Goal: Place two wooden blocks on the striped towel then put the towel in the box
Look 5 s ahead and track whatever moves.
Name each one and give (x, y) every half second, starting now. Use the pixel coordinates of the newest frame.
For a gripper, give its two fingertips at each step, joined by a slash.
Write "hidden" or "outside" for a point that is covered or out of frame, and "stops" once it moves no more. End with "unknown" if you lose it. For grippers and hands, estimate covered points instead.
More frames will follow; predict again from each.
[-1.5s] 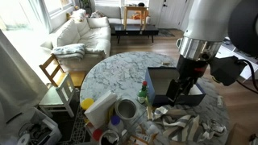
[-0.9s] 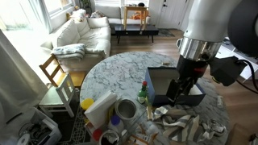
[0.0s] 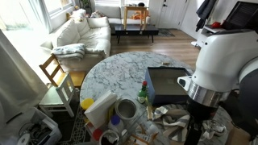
striped towel: (182, 124) (182, 124) (182, 124) (182, 124) (182, 124) (182, 124) (182, 124) (182, 124) (182, 123) (183, 121) (186, 120)
gripper: (190, 126)/outside (190, 130)/outside outside outside (177, 143)/outside (169, 137)/outside (168, 139)/outside (167, 140)/outside (170, 129)/outside (173, 122)/(176, 139) (183, 121)/(186, 138)

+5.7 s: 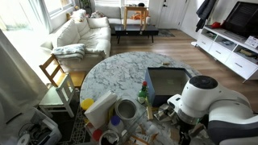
wooden block: (179, 135) (179, 135) (179, 135) (177, 136) (182, 131) (187, 124) (190, 119) (187, 118) (186, 123) (184, 128) (184, 128)
gripper: (178, 125)/(181, 143) (176, 127)/outside (175, 128)/outside (175, 133)/(176, 142) (178, 134)/(179, 143) (187, 126)/(190, 135) (189, 114)/(191, 122) (185, 113)/(186, 121) (185, 119)/(186, 127) (181, 125)/(182, 133) (183, 124)/(184, 132)

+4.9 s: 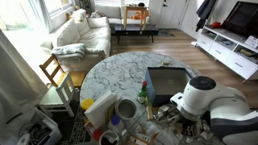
wooden block: (184, 128) (185, 125) (186, 122) (187, 120) (186, 120) (186, 120) (186, 120) hidden hidden hidden hidden
gripper: (182, 125)/(183, 133) (184, 115)/(185, 123) (184, 110)/(186, 123) (184, 108)/(183, 125) (183, 108)/(175, 122) (180, 111)/(168, 121) (177, 111)/(163, 117) (173, 108)/(158, 113) (170, 109)/(155, 110) (166, 112)/(158, 112) (168, 114)/(168, 114)

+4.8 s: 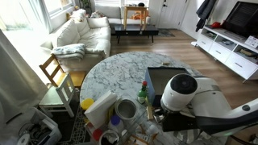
striped towel: (185, 122) (188, 123) (191, 123) (191, 125) (191, 126) (191, 126) (192, 125) (192, 125) (192, 126) (192, 126) (191, 128)
gripper: (165, 114)/(163, 115) (177, 110)/(177, 110) (190, 114)/(190, 114) (200, 121)/(200, 121) (197, 123)/(196, 124) (199, 121)/(195, 128) (195, 110)/(193, 126) (189, 112)/(189, 128) (187, 115)/(188, 131) (187, 118)/(189, 133) (186, 123)/(186, 133)

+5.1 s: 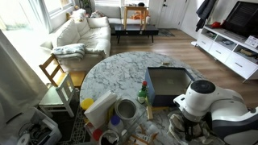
striped towel: (190, 129) (186, 131) (187, 127) (189, 121) (190, 113) (186, 98) (188, 77) (184, 72) (180, 81) (175, 84) (172, 86)
gripper: (185, 126)/(186, 133) (181, 134)/(181, 138) (179, 130)/(179, 132) (186, 120)/(186, 123) (186, 118)/(187, 121) (186, 102)/(186, 104) (187, 78)/(187, 79) (184, 74)/(184, 75) (179, 82)/(178, 83) (172, 87)/(171, 88) (171, 88)/(170, 90)

